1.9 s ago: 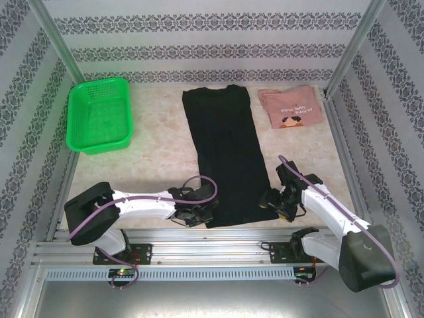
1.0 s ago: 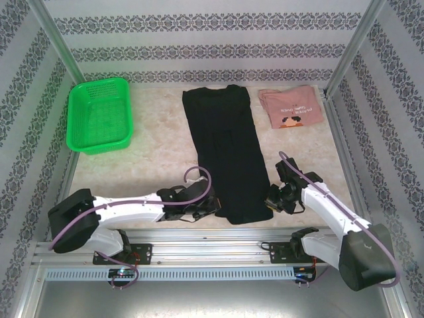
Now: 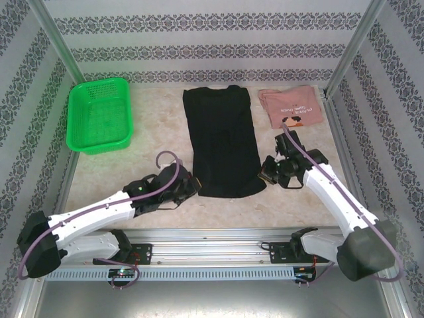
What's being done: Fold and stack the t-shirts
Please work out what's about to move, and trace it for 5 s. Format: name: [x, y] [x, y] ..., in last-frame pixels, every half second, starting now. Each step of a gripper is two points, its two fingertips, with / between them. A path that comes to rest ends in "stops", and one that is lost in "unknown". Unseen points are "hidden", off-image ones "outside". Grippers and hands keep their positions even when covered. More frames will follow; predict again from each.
black t-shirt: [223, 142] [221, 135] [221, 132] [221, 130] stops
robot's left gripper: [198, 185]/[199, 185] [192, 160]/[192, 160] [189, 151]/[189, 151] [190, 142]/[190, 142] [190, 130]/[196, 122] [195, 133]/[202, 128] [209, 152]/[212, 150] [198, 133]/[202, 130] [191, 140]/[199, 135] [180, 178]/[191, 171] [192, 175]/[201, 166]
robot's right gripper: [261, 177]/[262, 177] [254, 149]/[254, 149] [250, 134]/[251, 134] [250, 129]/[250, 129] [247, 112]/[253, 118] [246, 137]/[248, 139] [236, 143]/[236, 143] [233, 114]/[235, 116] [240, 136]/[241, 138] [233, 113]/[237, 118] [256, 139]/[265, 148]

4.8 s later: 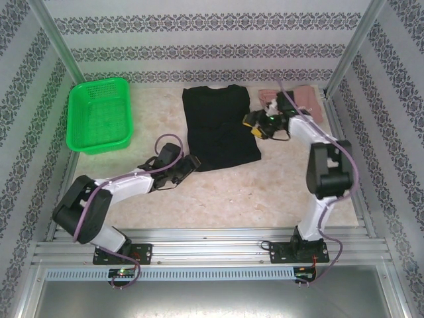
black t-shirt: [220, 128] [220, 128] [219, 128] [216, 143] [215, 158] [214, 156] [214, 152] [215, 150] [215, 149] [215, 149] [219, 142]
robot's left gripper: [187, 173]/[197, 164] [194, 172]/[202, 164] [199, 163]/[201, 161] [192, 170]/[193, 169] [184, 198]/[185, 198] [174, 165]/[175, 165] [183, 148]/[183, 148] [184, 142]/[189, 137] [178, 109]/[188, 97] [201, 147]/[204, 144] [192, 130]/[196, 125]
robot's right gripper: [245, 123]/[252, 131] [254, 150]/[263, 159] [254, 155]/[255, 156] [255, 166]/[255, 166] [254, 198]/[254, 198] [247, 159]/[247, 159] [247, 142]/[248, 142] [245, 132]/[248, 136] [250, 108]/[256, 113] [230, 143]/[230, 143] [230, 124]/[233, 128]

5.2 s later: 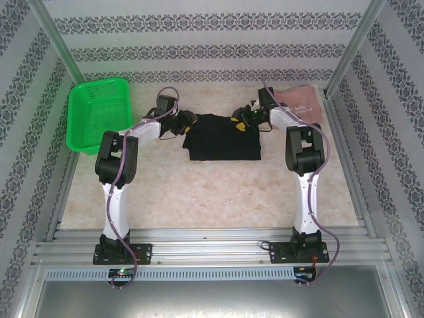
black t-shirt: [223, 137] [223, 137] [221, 137] [224, 134] [230, 129] [257, 112] [279, 101] [289, 101] stops
robot's left gripper: [190, 126]/[195, 120] [192, 119]/[204, 112] [194, 138]/[206, 132] [189, 136]/[201, 130] [183, 131]/[199, 120] [179, 113]/[195, 103] [173, 119]/[191, 110] [165, 128]/[185, 120] [155, 128]/[175, 120] [148, 131]/[168, 124] [127, 155]/[149, 148]
robot's right gripper: [232, 119]/[237, 126] [249, 113]/[263, 121] [246, 136]/[261, 141] [239, 140]/[246, 141] [252, 118]/[253, 119] [285, 100]/[286, 100] [301, 89]/[302, 89] [312, 90]/[325, 91] [312, 92]/[332, 100] [285, 102]/[302, 114] [285, 149]/[306, 156]

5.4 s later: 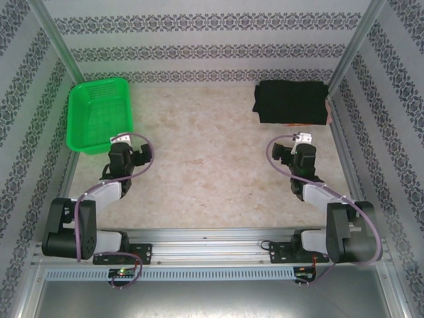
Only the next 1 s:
robot's left gripper: [122, 150]/[145, 145] [122, 140]/[145, 139] [127, 154]/[149, 154]

